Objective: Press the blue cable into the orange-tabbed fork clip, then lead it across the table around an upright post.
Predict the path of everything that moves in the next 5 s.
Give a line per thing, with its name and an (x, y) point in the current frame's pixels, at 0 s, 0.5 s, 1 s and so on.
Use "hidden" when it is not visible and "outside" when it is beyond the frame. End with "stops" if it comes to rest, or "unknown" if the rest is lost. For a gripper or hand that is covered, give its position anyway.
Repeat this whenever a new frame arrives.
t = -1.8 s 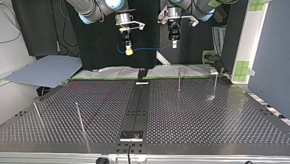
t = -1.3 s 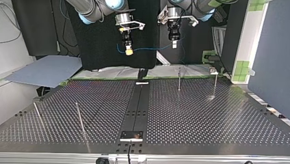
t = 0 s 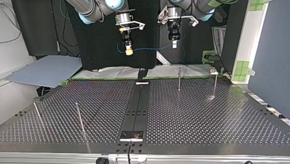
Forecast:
blue cable: (162, 48) (162, 48) (162, 48) (162, 48) (162, 48) (162, 48) (163, 48) (165, 46) (166, 44) stops
robot's right gripper: (130, 52) (130, 52) (130, 52) (130, 52) (130, 52) (130, 52) (129, 52) (134, 50) (137, 43) (137, 48) (137, 53)

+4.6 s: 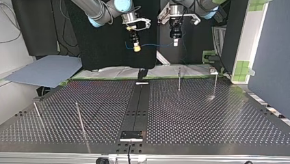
blue cable: (167, 45) (167, 44) (169, 50) (171, 55) (173, 57) (172, 62) (172, 63) (173, 64) (175, 66) stops
robot's left gripper: (176, 45) (176, 44) (180, 49) (182, 56) (186, 59) (184, 64) (183, 63) (186, 67) (188, 70) (189, 72) (189, 72)
robot's right gripper: (137, 48) (137, 54) (136, 55) (138, 60) (137, 62) (137, 65) (137, 66) (139, 67) (139, 68) (137, 68) (136, 68)

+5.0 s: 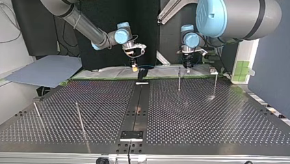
robot's left gripper: (189, 72) (190, 75) (190, 77) (192, 79) (189, 79) (193, 75) (188, 65) (187, 62) (186, 58) (184, 61) (184, 61)
robot's right gripper: (136, 68) (134, 69) (131, 73) stops

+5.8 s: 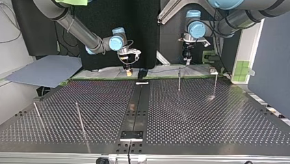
blue cable: (170, 70) (168, 70) (165, 71) (164, 71) (164, 71) (164, 71) (164, 71) (164, 71) (164, 71) (163, 72) (161, 74)
robot's left gripper: (187, 62) (184, 61) (175, 67) (171, 67) (172, 70) (171, 73) (170, 74) (169, 75) (169, 75) (169, 74) (166, 75)

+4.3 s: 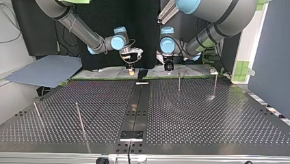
blue cable: (164, 71) (163, 72) (159, 75) (156, 83) (154, 92) (150, 100) (142, 107) (133, 111) (124, 115) (116, 114) (108, 114)
robot's left gripper: (170, 74) (169, 74) (164, 77) (162, 84) (159, 96) (158, 102) (151, 110) (142, 117) (131, 121) (121, 120) (111, 116)
robot's right gripper: (133, 72) (131, 74) (128, 79) (126, 89) (121, 99) (109, 108) (95, 113) (83, 116) (73, 118) (63, 119) (51, 121)

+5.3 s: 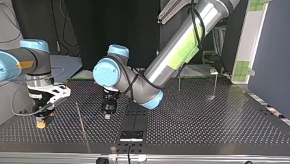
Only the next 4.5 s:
blue cable: (104, 115) (100, 117) (101, 118) (103, 114) (105, 113) (107, 111) (110, 109) (108, 110) (107, 111) (106, 112)
robot's left gripper: (108, 118) (101, 122) (101, 124) (104, 118) (105, 116) (109, 110) (111, 111) (112, 112) stops
robot's right gripper: (45, 121) (41, 120) (44, 118) (49, 113) (61, 104) (67, 99) (76, 93) (82, 87) (82, 84) (83, 77)

